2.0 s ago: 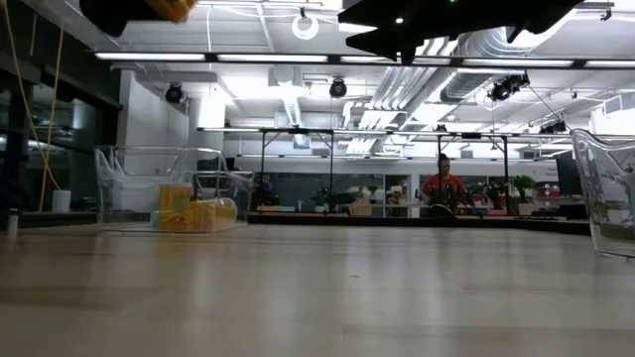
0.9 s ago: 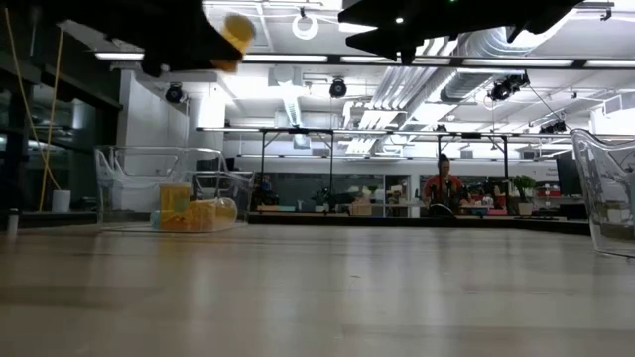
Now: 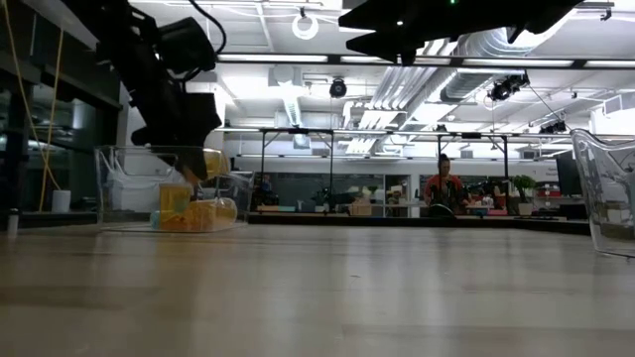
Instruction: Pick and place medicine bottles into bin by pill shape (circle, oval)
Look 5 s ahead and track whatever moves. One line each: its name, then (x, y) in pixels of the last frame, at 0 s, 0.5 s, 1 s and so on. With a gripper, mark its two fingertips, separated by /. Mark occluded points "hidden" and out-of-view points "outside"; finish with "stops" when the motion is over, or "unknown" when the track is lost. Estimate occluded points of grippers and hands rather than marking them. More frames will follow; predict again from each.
orange medicine bottle: (205, 167) (204, 182) (197, 202) stops
robot's left gripper: (194, 173)/(206, 174) (192, 173)/(205, 176) (214, 112)/(227, 105) (211, 31)/(214, 5) (202, 7)/outside outside outside outside outside outside outside

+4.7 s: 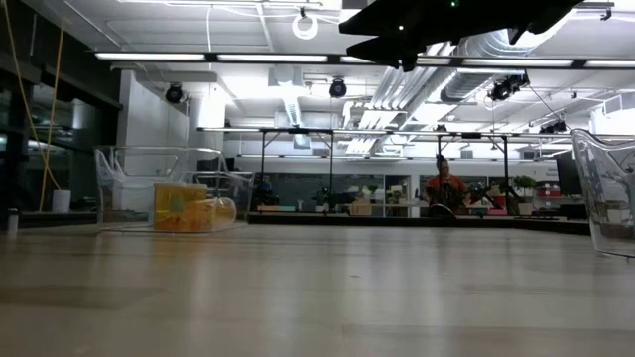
pale teal medicine bottle: hidden hidden (81, 97) (204, 69) (301, 48) (301, 32) (301, 26) (307, 21) (315, 16) (323, 10) (323, 10)
robot's left gripper: outside outside (117, 98)/(99, 108) (283, 63)/(279, 62) (296, 46)/(298, 40) (296, 32)/(297, 23) (297, 31)/(297, 21) (296, 20)/(296, 8) (317, 11)/outside stops
robot's right gripper: (340, 30)/(347, 52) (340, 30)/(347, 52) (340, 30)/(347, 52) (341, 36)/(348, 57) (348, 21)/(349, 39) (330, 41)/(333, 54) (320, 12)/(324, 28) (320, 10)/(323, 21) (320, 4)/(322, 17) stops

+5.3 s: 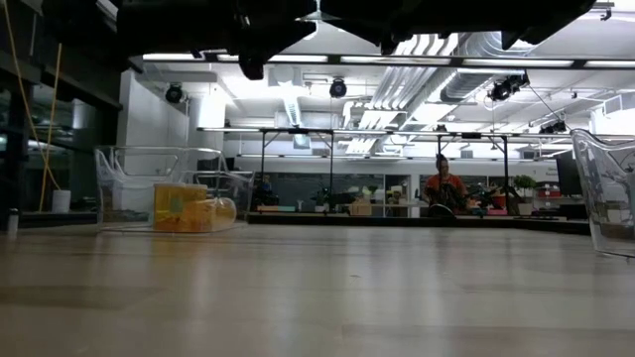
robot's left gripper: (318, 24)/(321, 10) (295, 35)/(300, 15) (247, 25)/(244, 5) (247, 23)/(244, 2) (247, 23)/(244, 2) (247, 23)/(244, 3) (248, 25)/(244, 3) (248, 25)/(244, 3) (248, 25)/(244, 3) (248, 25)/(244, 4) (248, 46)/(247, 30)
robot's right gripper: (321, 9)/(322, 16) (348, 9)/(349, 15) outside outside/(368, 3) outside outside outside outside (550, 68)/(549, 73) (442, 84)/(443, 97) (406, 31)/(402, 50)

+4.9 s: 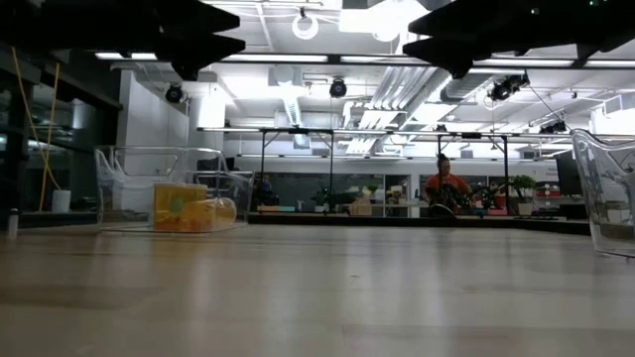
robot's left gripper: (248, 41)/(247, 23) (205, 47)/(203, 42) (169, 63)/(169, 63) (172, 85)/(172, 85) stops
robot's right gripper: (407, 30)/(402, 50) (407, 39)/(403, 60) (407, 39)/(403, 60) (407, 39)/(403, 60) (423, 70)/(424, 83) (466, 99)/(465, 101) (500, 83)/(499, 83) (501, 89)/(501, 89) stops

